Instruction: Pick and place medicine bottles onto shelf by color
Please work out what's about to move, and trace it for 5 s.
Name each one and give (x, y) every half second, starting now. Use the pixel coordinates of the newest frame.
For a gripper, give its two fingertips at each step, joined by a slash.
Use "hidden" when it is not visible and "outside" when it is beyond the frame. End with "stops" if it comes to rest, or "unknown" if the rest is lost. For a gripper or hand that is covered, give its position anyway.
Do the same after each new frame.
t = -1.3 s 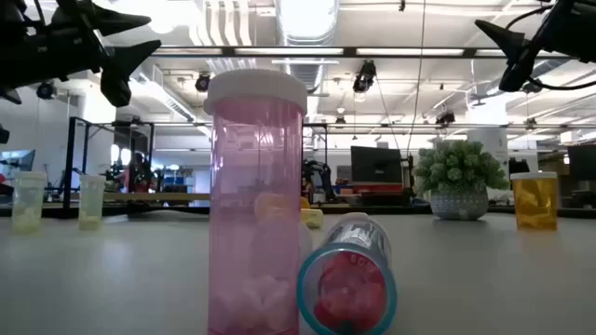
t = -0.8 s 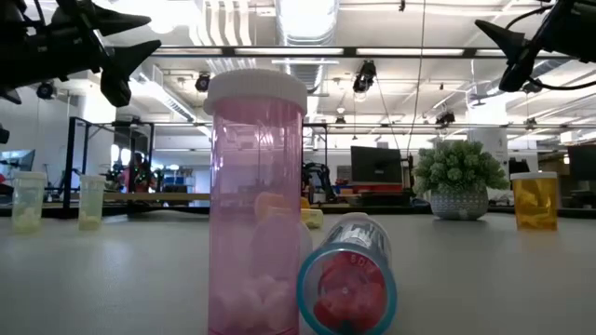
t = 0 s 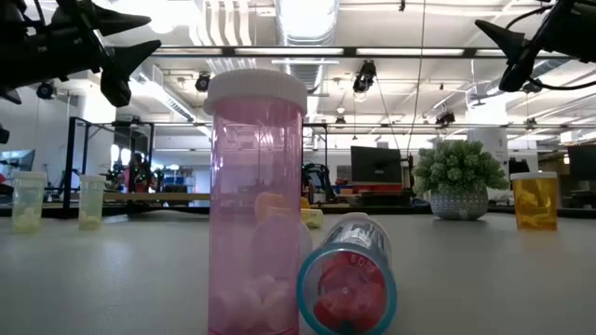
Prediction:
robot's left gripper: (169, 54)/(163, 34) (169, 54)/(163, 34) (169, 55)/(163, 34) (169, 55)/(163, 35) (169, 55)/(163, 35) (169, 55)/(163, 34) (169, 55)/(163, 34) (169, 55)/(163, 35) (168, 51)/(162, 31) (156, 38)/(152, 18) (164, 32)/(161, 12)

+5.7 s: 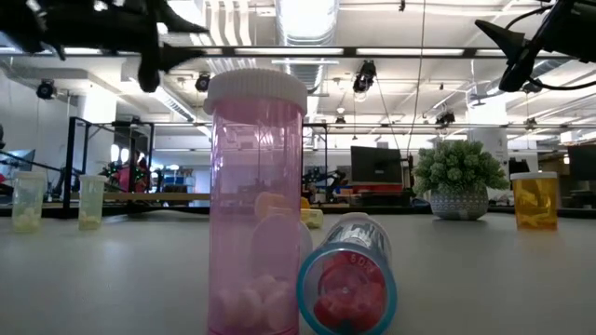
robot's left gripper: (210, 57)/(213, 40) (214, 110)/(226, 97) (176, 122)/(194, 117) (137, 134)/(159, 134) (103, 141)/(128, 142) (84, 157)/(113, 161) (71, 170)/(104, 173) (82, 166)/(113, 168) (71, 162)/(103, 165) (71, 172)/(104, 174) (64, 179)/(97, 182)

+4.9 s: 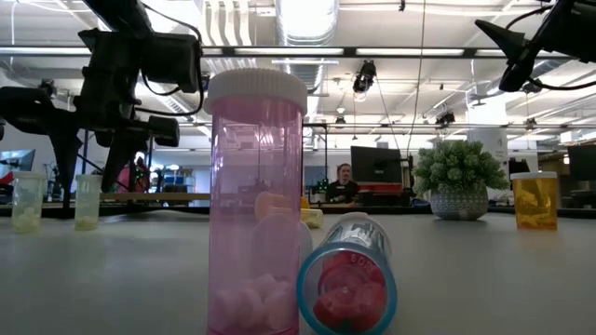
small clear pill bottle with white cap: (88, 202) (90, 202) (113, 188) (143, 167) (158, 162) (164, 167) (170, 172) (165, 176) stops
robot's left gripper: (63, 178)/(97, 182) (74, 179)/(96, 181) (100, 168)/(120, 169) (133, 149)/(150, 149) (144, 151)/(158, 151) (153, 162)/(166, 163) (163, 163)/(173, 164) (161, 169)/(167, 170) (162, 171)/(169, 171) (157, 172)/(164, 172) (160, 181)/(166, 181)

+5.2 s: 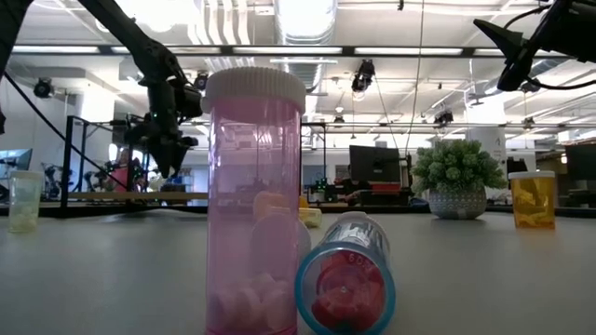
small clear pill bottle with white cap: (170, 177) (190, 173) (203, 177) (205, 182) hidden hidden hidden hidden hidden hidden (207, 133)
robot's left gripper: (166, 178)/(173, 178) (193, 169)/(199, 169) (205, 169)/(211, 169) (207, 175)/(213, 175) (221, 167)/(228, 166) (231, 168)/(237, 167) (232, 171)/(238, 171) (238, 166)/(243, 165) (242, 161)/(248, 158) (232, 147)/(240, 141) (202, 134)/(212, 129)

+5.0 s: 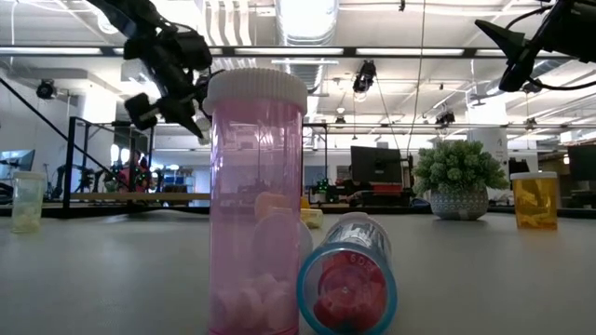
small clear pill bottle with white cap: (207, 133) hidden hidden hidden (266, 72) (288, 28) (291, 20) hidden hidden hidden hidden
robot's left gripper: (202, 134)/(212, 129) (192, 132)/(204, 126) (194, 126)/(207, 121) (228, 115)/(239, 106) (268, 81)/(275, 68) (290, 38)/(294, 21) (293, 27)/(296, 9) outside outside outside outside
robot's right gripper: outside/(475, 29) outside/(475, 29) outside/(475, 29) outside/(475, 29) outside/(475, 29) outside/(475, 29) (487, 4)/(475, 34) (485, 11)/(473, 42) (484, 17)/(474, 47) (483, 22)/(474, 50) outside/(441, 19)

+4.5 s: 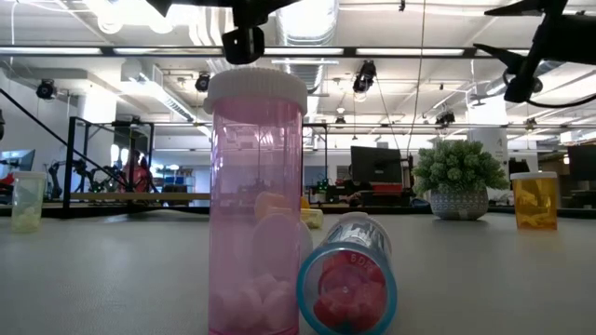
robot's right gripper: (483, 22)/(474, 50) outside/(441, 19) outside outside outside outside outside outside outside outside outside

